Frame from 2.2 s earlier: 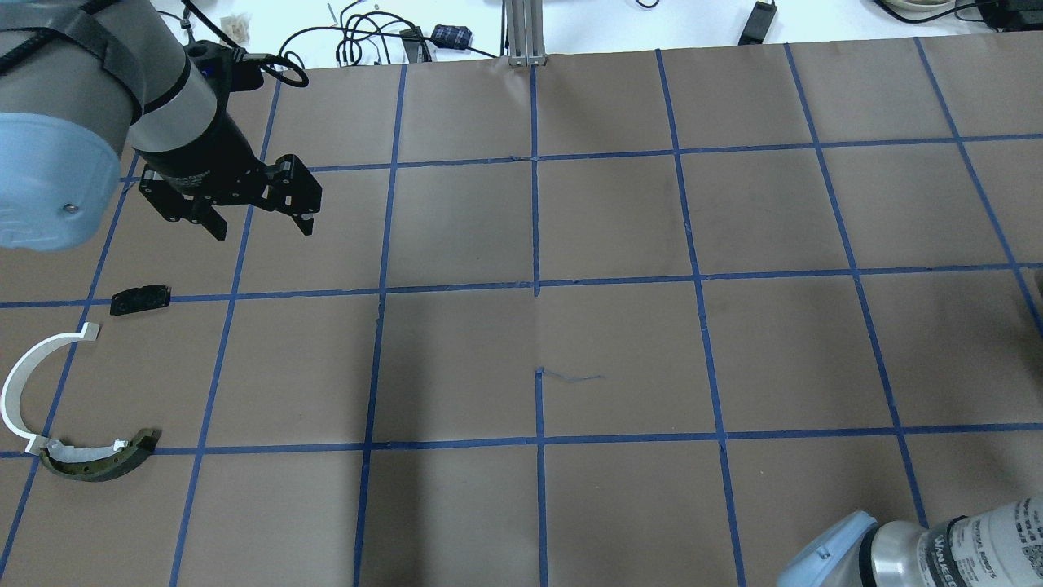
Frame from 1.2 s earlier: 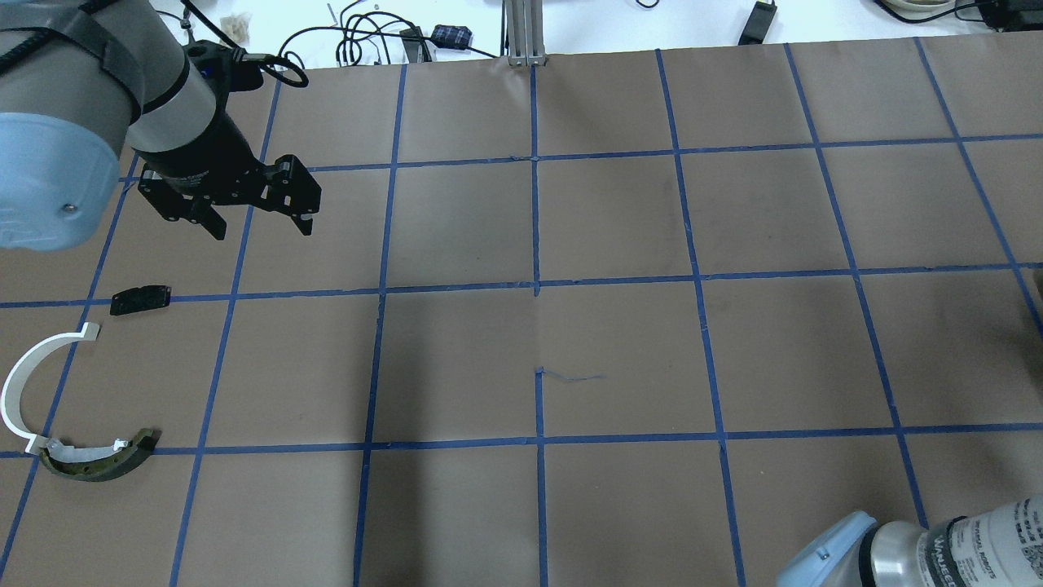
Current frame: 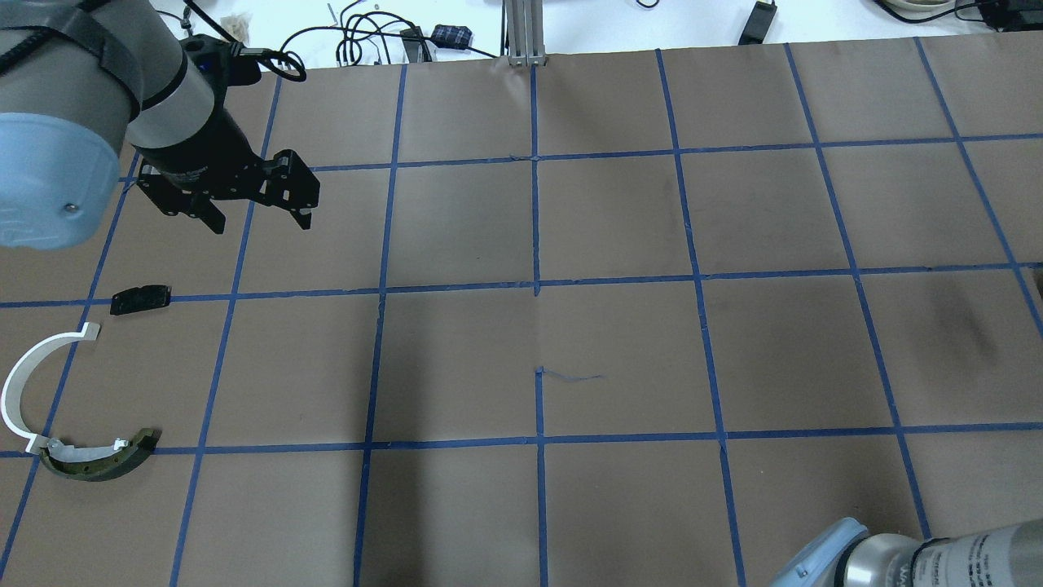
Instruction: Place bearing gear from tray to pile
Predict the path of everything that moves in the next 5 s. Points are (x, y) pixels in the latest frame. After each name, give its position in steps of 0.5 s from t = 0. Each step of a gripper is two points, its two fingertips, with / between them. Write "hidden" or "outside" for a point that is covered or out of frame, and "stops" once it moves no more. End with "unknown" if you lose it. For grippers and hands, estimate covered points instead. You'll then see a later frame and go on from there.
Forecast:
small black bearing gear: hidden hidden hidden (629, 217) (561, 236) (519, 269) stops
robot's left gripper: (230, 223)/(308, 219) (230, 223)/(308, 219) (231, 223)/(308, 219) (230, 223)/(308, 219) (231, 224)/(309, 220) (235, 225)/(311, 222) (245, 225)/(320, 220) (306, 204)/(372, 202) (405, 208)/(465, 210) (472, 222)/(527, 226) (487, 241)/(540, 245)
robot's right gripper: outside outside (910, 238)/(922, 224) (694, 213)/(710, 207) (534, 240)/(550, 239) (512, 254)/(532, 253) (526, 251)/(561, 245) (685, 226)/(721, 208) (935, 220)/(966, 193) outside outside

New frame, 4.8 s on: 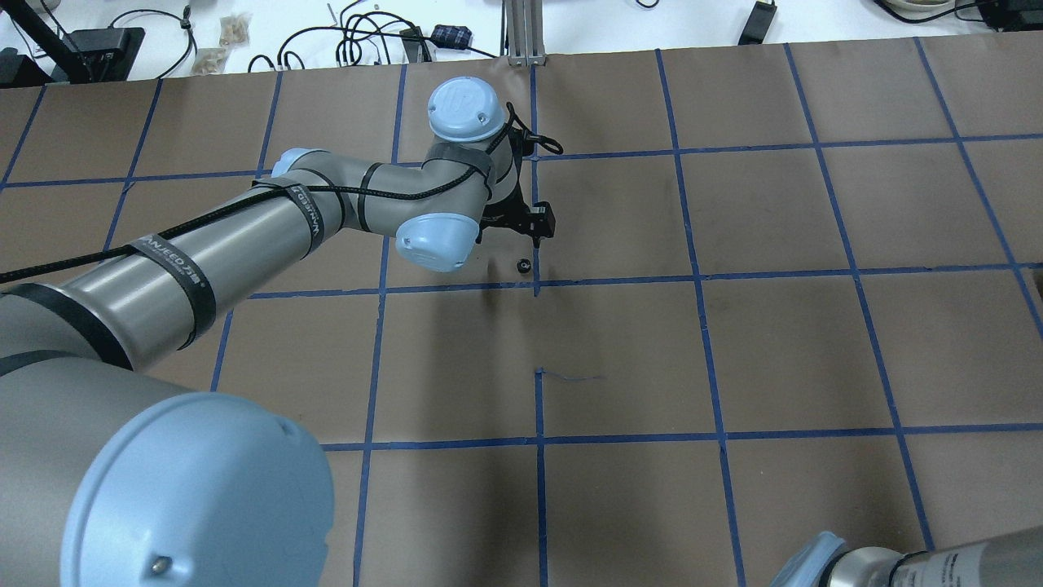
small black bearing gear: (523, 266) (523, 266) (523, 266) (523, 266) (526, 267) (517, 257) (405, 217) (255, 223) (155, 266) (96, 331) (88, 358)
small black bearing gear: hidden hidden hidden hidden hidden hidden hidden hidden hidden (957, 236) (812, 232)
robot's left gripper: (484, 236)/(537, 240) (489, 250)/(542, 254) (493, 258)/(545, 261) (500, 266)/(546, 269) (514, 270)/(544, 273) (518, 259)/(532, 261) (421, 212)/(435, 213) (239, 225)/(253, 226) (114, 290)/(126, 291) (75, 340)/(87, 341) (91, 354)/(104, 354)
robot's right gripper: outside outside outside outside outside outside outside outside outside (1037, 242)/outside (812, 233)/(829, 228)

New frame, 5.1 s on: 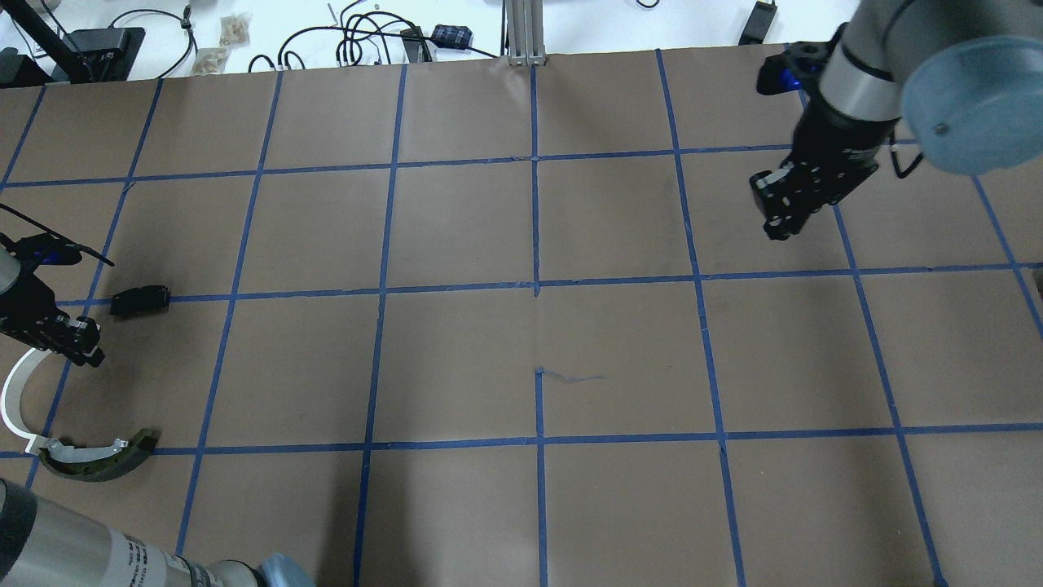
small black bearing gear: (777, 232) (605, 240) (530, 260) (498, 293) stops
robot's left gripper: (92, 354)/(104, 355) (76, 350)/(111, 353) (49, 303)/(99, 310) (112, 229)/(167, 240) (231, 212)/(286, 218) (340, 215)/(396, 220) (414, 239)/(470, 247) (454, 259)/(508, 267) (469, 273)/(519, 282) (472, 280)/(517, 289) (480, 285)/(512, 291)
robot's right gripper: (776, 233)/(794, 228) (590, 243)/(607, 243) (533, 259)/(549, 261) (524, 255)/(570, 260) (590, 218)/(657, 218) (711, 171)/(798, 174) (748, 179)/(843, 178) (748, 154)/(842, 151) (745, 135)/(838, 133) (742, 160)/(836, 159) (742, 158)/(837, 158)

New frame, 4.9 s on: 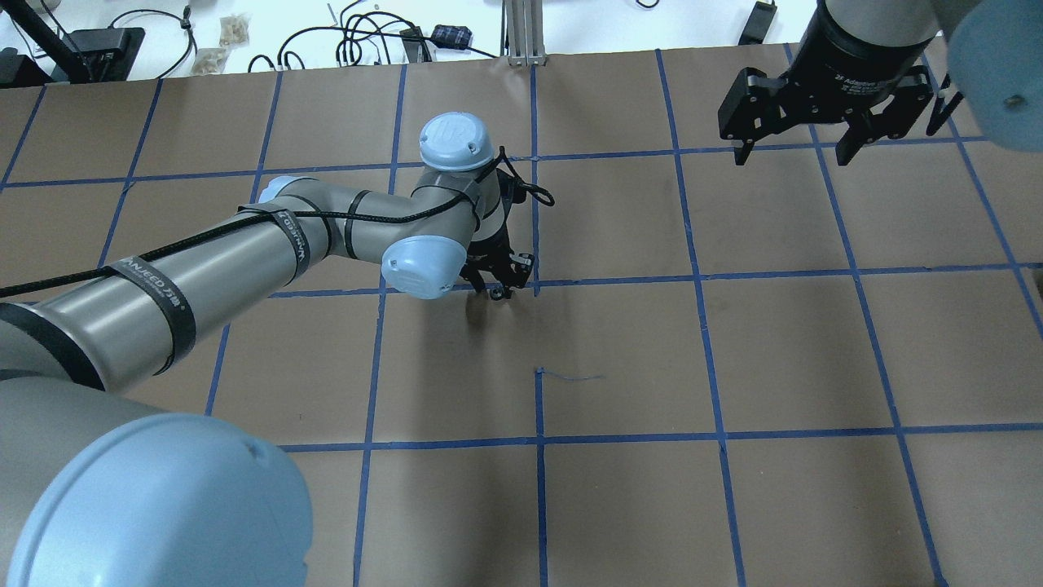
small black bearing gear: (497, 293) (493, 292) (423, 249) (245, 238) (174, 286) (109, 331) (112, 340) (115, 348) (127, 349) stops
robot's left gripper: (478, 284)/(514, 291) (487, 282)/(505, 285) (429, 240)/(442, 242) (256, 226)/(268, 228) (131, 294)/(143, 296) (106, 335)/(118, 336) (108, 346)/(120, 346) (108, 346)/(123, 346) (88, 339)/(133, 340) (86, 296)/(138, 300) (119, 187)/(183, 193)

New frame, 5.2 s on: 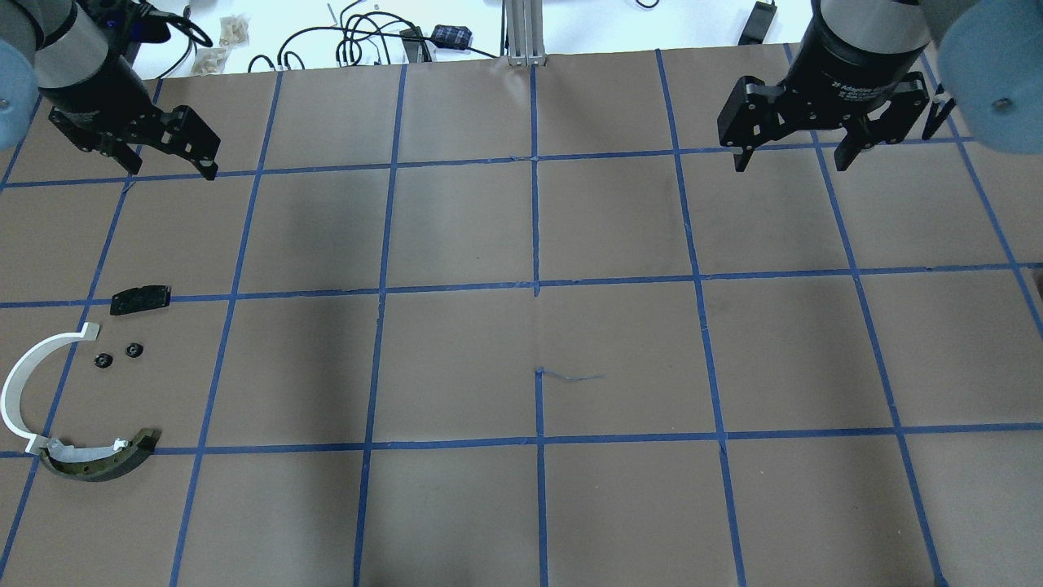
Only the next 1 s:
robot's left gripper: (146, 166)/(215, 171) (188, 169)/(261, 175) (217, 199)/(294, 195)

